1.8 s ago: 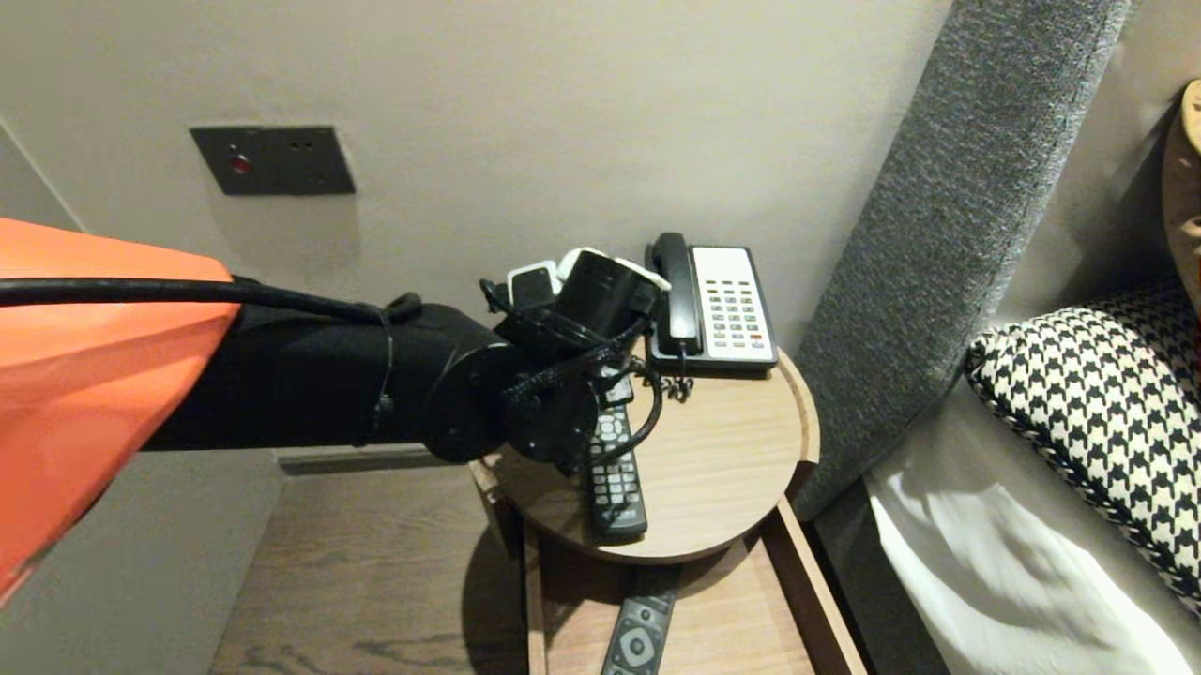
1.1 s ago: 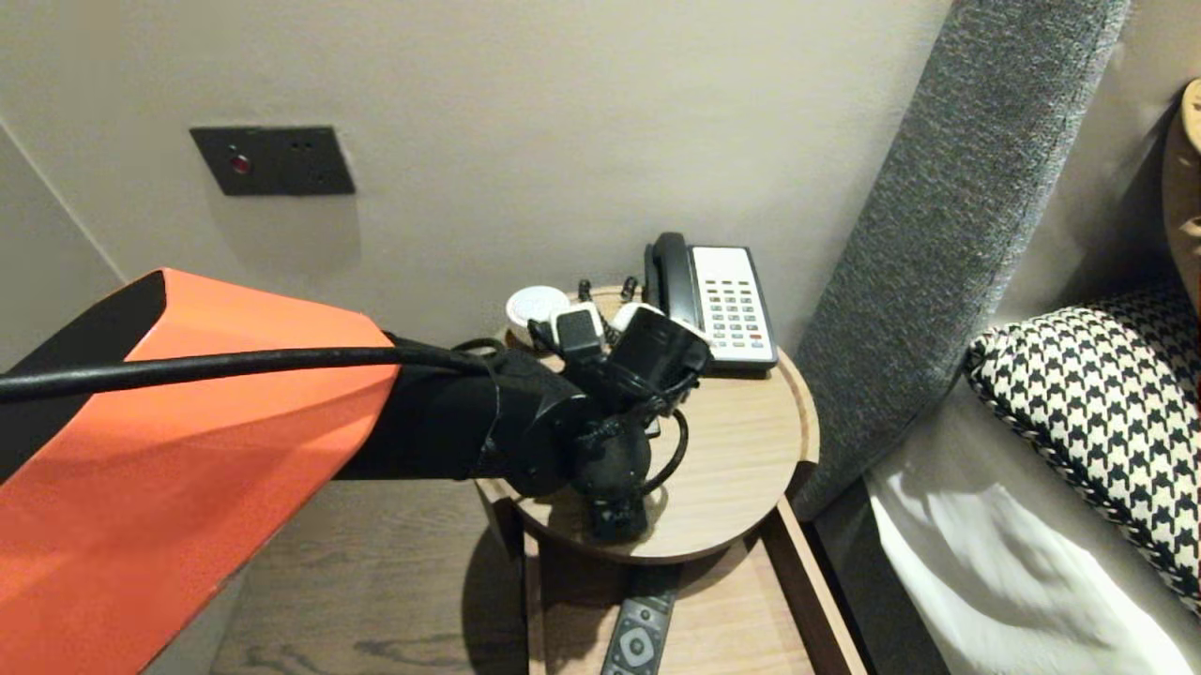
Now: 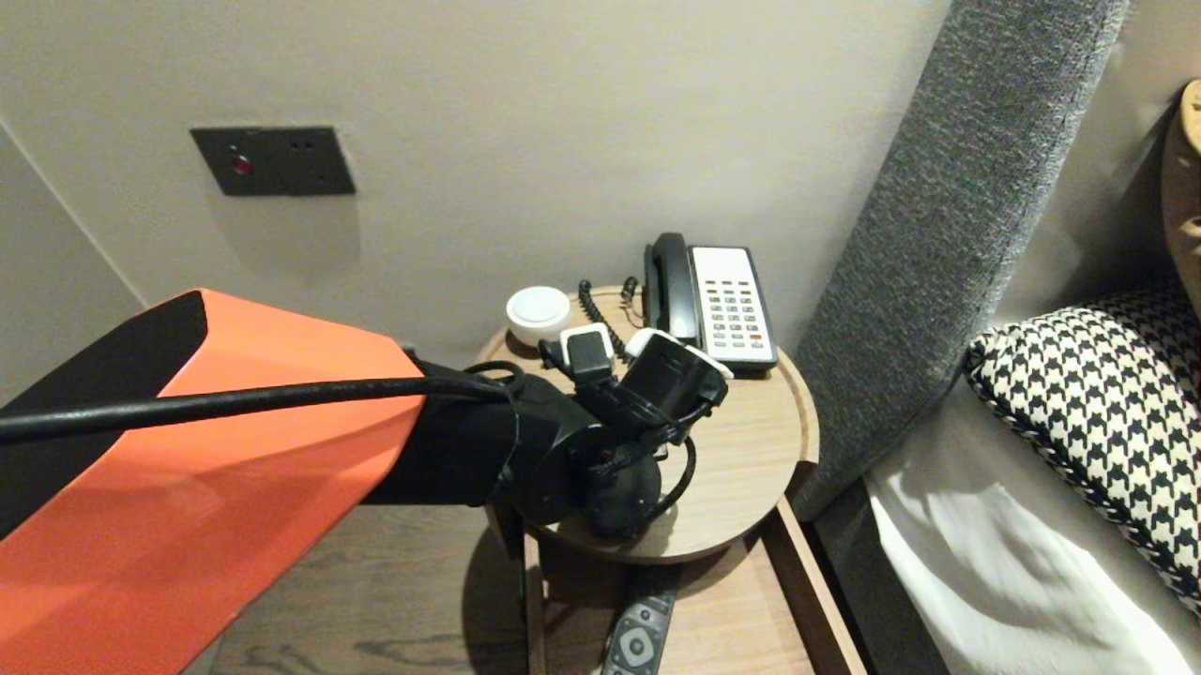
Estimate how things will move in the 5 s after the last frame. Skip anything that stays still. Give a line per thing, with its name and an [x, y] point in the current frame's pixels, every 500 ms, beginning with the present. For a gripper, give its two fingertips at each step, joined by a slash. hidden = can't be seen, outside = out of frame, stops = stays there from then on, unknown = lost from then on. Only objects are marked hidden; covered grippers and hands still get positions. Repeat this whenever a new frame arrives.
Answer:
robot's left gripper: [578, 435]/[635, 425] [589, 436]/[633, 430] [596, 407]/[645, 401] [643, 418]/[701, 418] [715, 471]/[782, 483] [778, 539]/[853, 563] [793, 565]/[863, 592] [782, 575]/[845, 601] [768, 580]/[828, 605] [753, 585]/[811, 608] [740, 589]/[797, 610]

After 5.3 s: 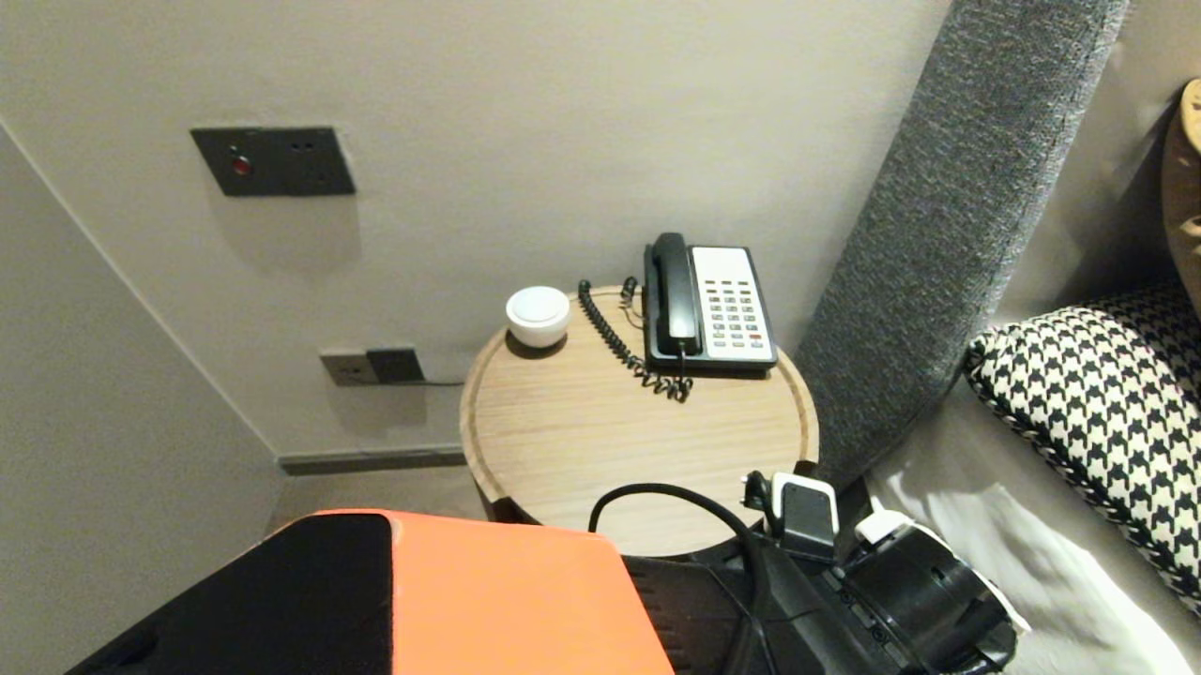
robot's left gripper: [736, 588]/[792, 608] [732, 596]/[786, 615] [741, 598]/[795, 616] [735, 611]/[787, 628] [726, 614]/[776, 631] [731, 615]/[781, 632] [733, 609]/[782, 625] [724, 607]/[789, 628] [718, 598]/[809, 629] [725, 584]/[836, 626] [734, 561]/[861, 606]

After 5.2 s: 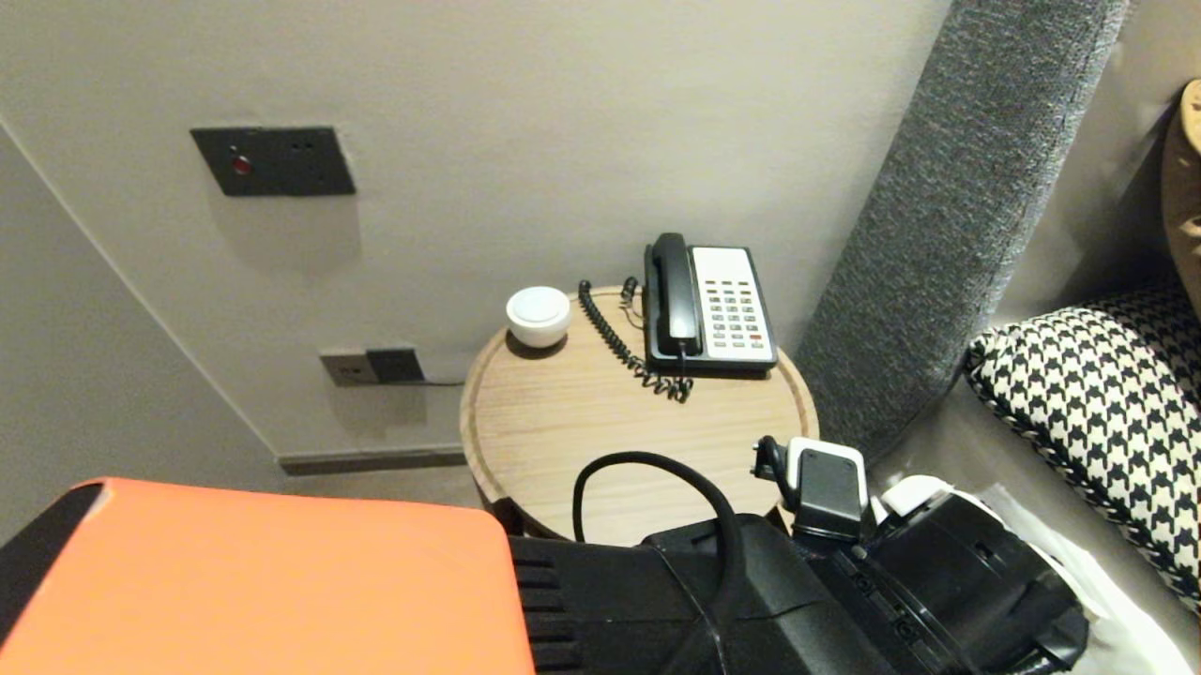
robot's left gripper: [741, 562]/[835, 595] [696, 533]/[699, 534] [560, 546]/[563, 547] [451, 633]/[453, 634] outside outside outside outside outside outside outside

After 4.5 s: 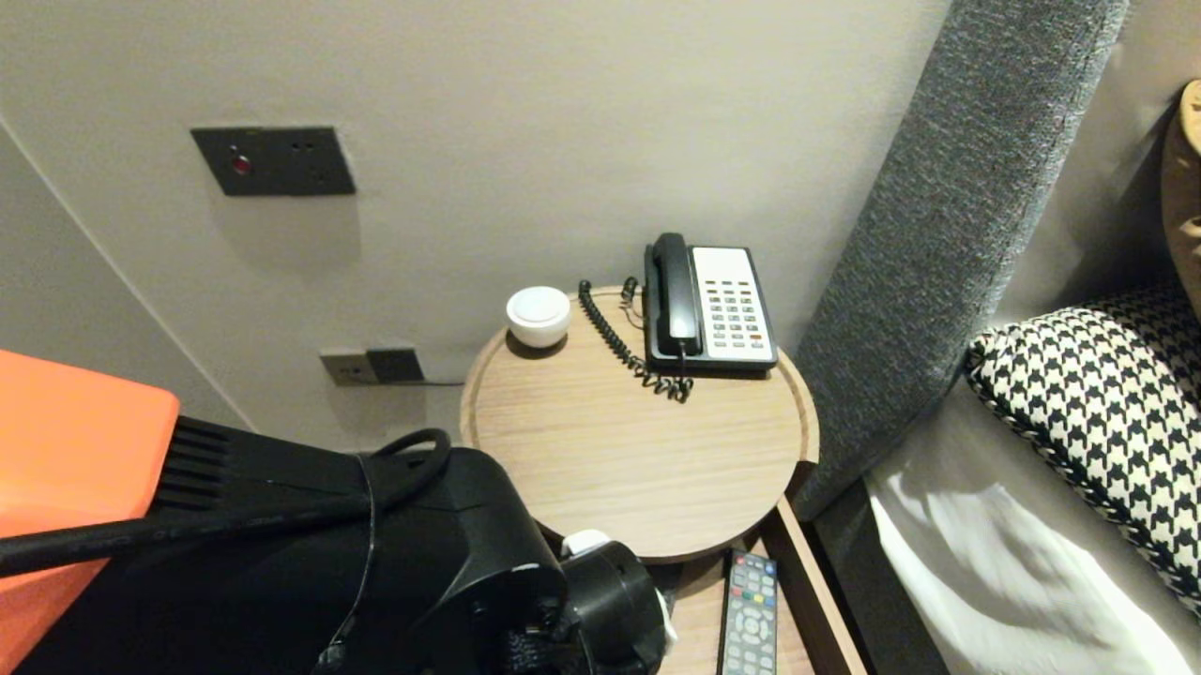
remote control with colored buttons: [749, 636] [742, 628] [736, 620] [729, 603] [720, 568] [711, 533] [706, 512] hidden hidden hidden hidden
curved wooden drawer: [681, 647] [679, 638] [677, 629] [673, 611] [665, 578] [658, 545] [650, 513] [642, 486] stops
black remote with round pad: [638, 641] [633, 631] [628, 620] [625, 613] hidden hidden hidden hidden hidden hidden hidden
robot's left gripper: outside outside outside outside outside [535, 633]/[537, 633] [540, 593]/[542, 593] [543, 553]/[545, 553] [544, 524]/[546, 524] [437, 403]/[439, 402] [127, 322]/[130, 321]

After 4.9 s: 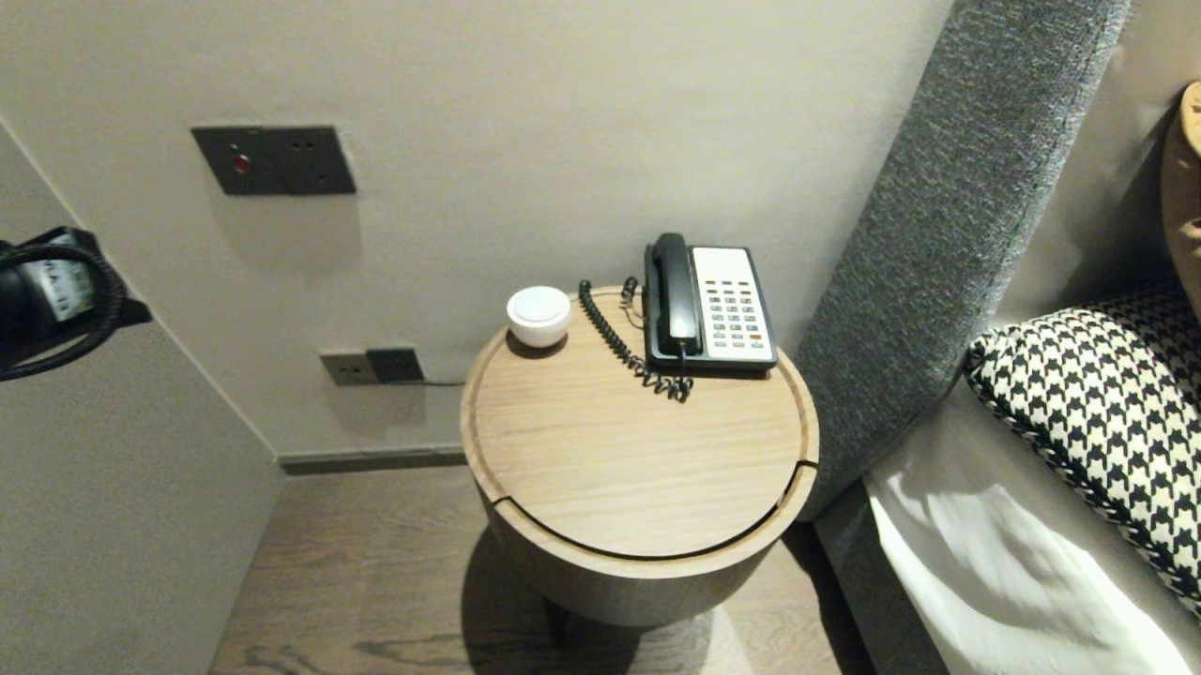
robot's left gripper: [165, 318]/[167, 317] outside outside outside outside outside outside stops

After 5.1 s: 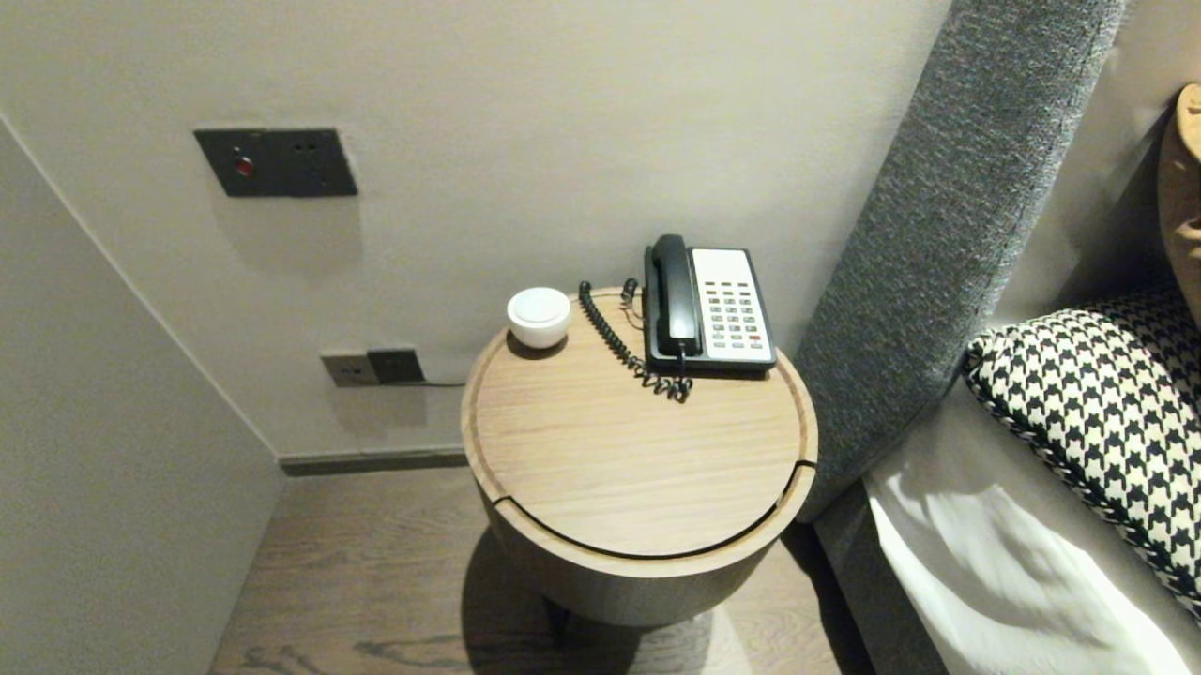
robot's left gripper: outside outside outside outside [36, 546]/[39, 546] [135, 485]/[138, 485] [315, 446]/[318, 446] [454, 453]/[456, 453] [505, 474]/[507, 474] [528, 487]/[530, 487] [542, 503]/[544, 503]

